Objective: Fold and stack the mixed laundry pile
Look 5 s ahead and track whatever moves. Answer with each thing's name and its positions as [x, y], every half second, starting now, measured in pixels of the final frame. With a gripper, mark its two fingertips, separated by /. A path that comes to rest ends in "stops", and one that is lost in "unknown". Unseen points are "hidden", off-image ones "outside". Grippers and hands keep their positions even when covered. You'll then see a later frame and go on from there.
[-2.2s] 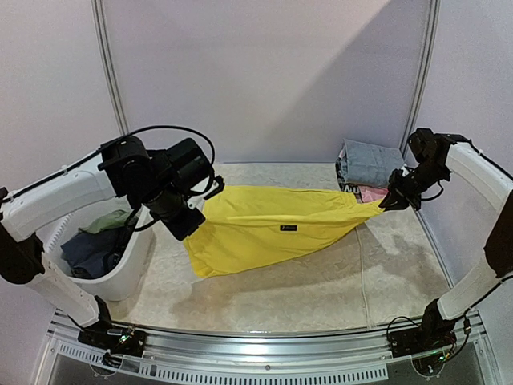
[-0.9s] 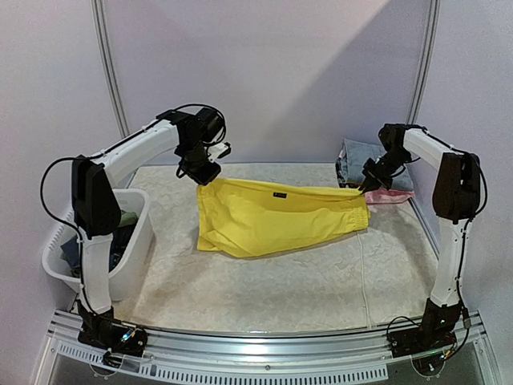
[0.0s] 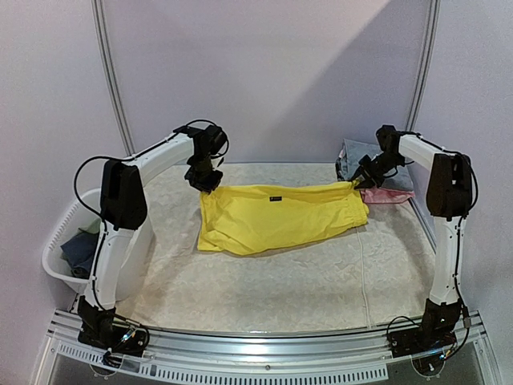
yellow shorts: [277, 217] [279, 217] [279, 217] [279, 219] [275, 241] [274, 258] [277, 264] stops
robot's left gripper: [203, 191]/[208, 193] [187, 176]/[211, 181] [200, 207]/[222, 213] [211, 229]/[230, 233] [200, 252]/[220, 257] [181, 273]/[205, 281] [177, 238]/[201, 244] [186, 243]/[204, 247] [191, 251]/[207, 253] [200, 254]/[200, 254] [201, 219]/[201, 219]
robot's right gripper: [351, 181]/[356, 187] [361, 162]/[372, 174] [335, 187]/[344, 191] [335, 219]/[344, 222] [334, 236]/[342, 239] [342, 257]/[353, 261] [335, 210]/[353, 217] [351, 215]/[369, 223] [354, 223]/[364, 228] [360, 225]/[360, 225] [363, 226]/[363, 226]

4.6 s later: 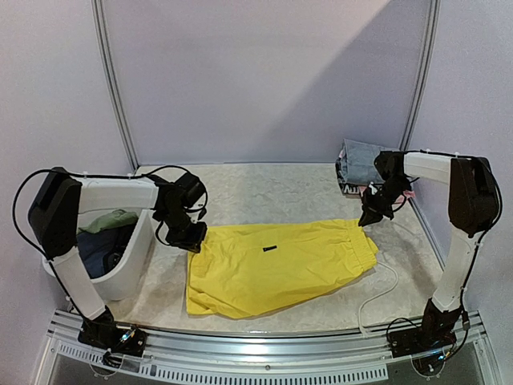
yellow shorts: [273, 265] [272, 260] [269, 245] [268, 241] [269, 243] [270, 245] [268, 247] [263, 249] [261, 250] stops
robot's left gripper: [199, 251]/[199, 251] [201, 213]/[201, 213] [202, 195]/[202, 195] [197, 192]/[197, 192] [184, 201]/[201, 201] [237, 198]/[258, 213] [296, 220]/[309, 238] [308, 234]/[316, 256] [341, 251]/[345, 273] [346, 261]/[348, 280] [340, 264]/[340, 265]
robot's right gripper: [360, 225]/[360, 225] [364, 227]/[364, 227] [367, 225]/[367, 225] [366, 227]/[366, 227] [356, 214]/[368, 224] [356, 225]/[376, 241] [356, 250]/[357, 251] [353, 240]/[369, 255] [378, 225]/[398, 243] [382, 228]/[405, 248] [382, 226]/[404, 247]

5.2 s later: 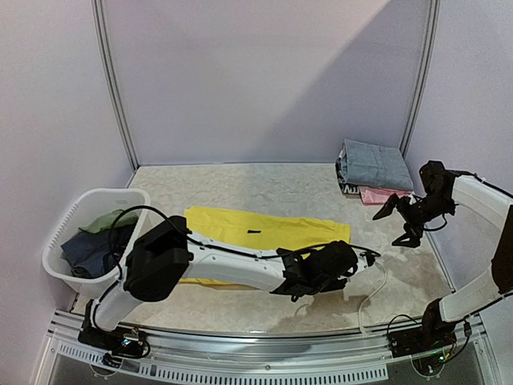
yellow shorts: [259, 250] [259, 251] [259, 252] [259, 253] [259, 253] [269, 250] [280, 252] [287, 252] [293, 250] stops
robot's left gripper: [339, 261]/[339, 261] [346, 253]/[346, 254] [344, 254]/[344, 254] [343, 250]/[344, 251] [343, 250]/[343, 251] [314, 225]/[335, 257] [269, 211]/[295, 231] [278, 250]/[292, 260] [286, 266]/[294, 274] [302, 276]/[307, 282] [291, 263]/[303, 276]
robot's right gripper: [374, 219]/[393, 243] [348, 231]/[365, 257] [341, 238]/[353, 257] [339, 240]/[352, 262] [343, 240]/[346, 244] [348, 224]/[349, 226] [357, 218]/[359, 219] [362, 212]/[365, 213] [362, 202]/[365, 204] [360, 196]/[362, 198] [353, 190]/[355, 192]

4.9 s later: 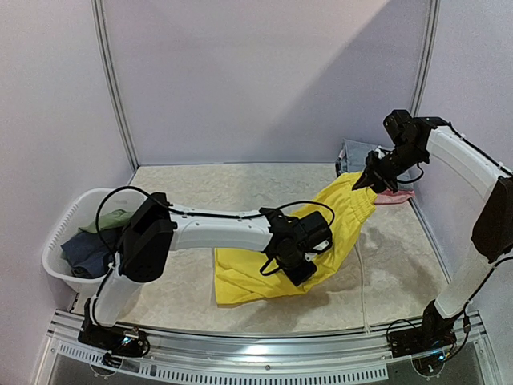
yellow shorts: [294, 246] [291, 246] [278, 248] [260, 252] [253, 257] [250, 261] [247, 262] [241, 262] stops
robot's left gripper: [296, 268]/[305, 278] [232, 238]/[251, 247] [189, 264]/[205, 269] [197, 269]/[211, 273] [204, 267]/[216, 270] [205, 266]/[217, 269] [204, 267]/[216, 269] [169, 256]/[183, 258] [196, 240]/[210, 243] [204, 245]/[216, 248] [202, 250]/[214, 252]
robot's right gripper: [354, 190]/[356, 192] [347, 187]/[349, 189] [312, 194]/[315, 195] [278, 206]/[281, 208] [250, 217]/[253, 218] [239, 230]/[242, 232] [220, 232]/[230, 240] [202, 217]/[224, 239] [238, 212]/[260, 224] [270, 264]/[287, 268] [276, 265]/[297, 267]

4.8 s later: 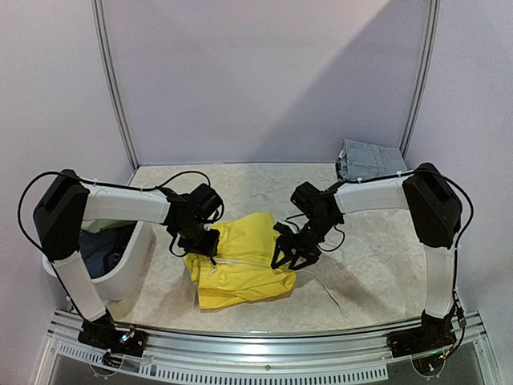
robot's left gripper: [203, 251]/[215, 253] [193, 230]/[211, 235] [197, 228]/[215, 237] [197, 238]/[213, 244] [196, 238]/[210, 242] [195, 247]/[205, 249] [195, 242]/[207, 246] [209, 256]/[220, 262] [203, 271]/[213, 277] [206, 275]/[215, 280] [208, 274]/[216, 279]
robot's right gripper: [273, 267]/[291, 270] [286, 241]/[311, 242] [289, 231]/[305, 235] [286, 279]/[297, 278] [284, 281]/[290, 280] [296, 290]/[296, 290] [299, 289]/[316, 286] [291, 232]/[312, 238] [278, 233]/[294, 243] [268, 236]/[277, 247] [256, 230]/[262, 246]

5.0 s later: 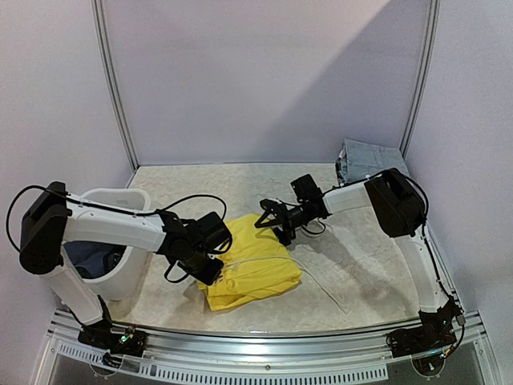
yellow shorts: [246, 262] [247, 261] [250, 261] [271, 241] [298, 213] [320, 189] [340, 167] [346, 156] [352, 147] [359, 148] [361, 156]
robot's left gripper: [208, 274]/[217, 279] [210, 274]/[218, 278] [208, 271]/[221, 278] [182, 245]/[214, 259] [170, 241]/[202, 253] [167, 247]/[199, 259] [172, 252]/[203, 266] [185, 252]/[215, 267] [192, 252]/[222, 268] [190, 252]/[220, 267] [183, 256]/[213, 271]
robot's right gripper: [256, 228]/[262, 246] [258, 230]/[265, 242] [262, 238]/[262, 239] [286, 220]/[286, 220] [312, 190]/[313, 190] [337, 169]/[338, 169] [349, 145]/[350, 145] [352, 137]/[353, 137] [360, 120]/[361, 120] [371, 122]/[371, 122] [377, 133]/[378, 133]

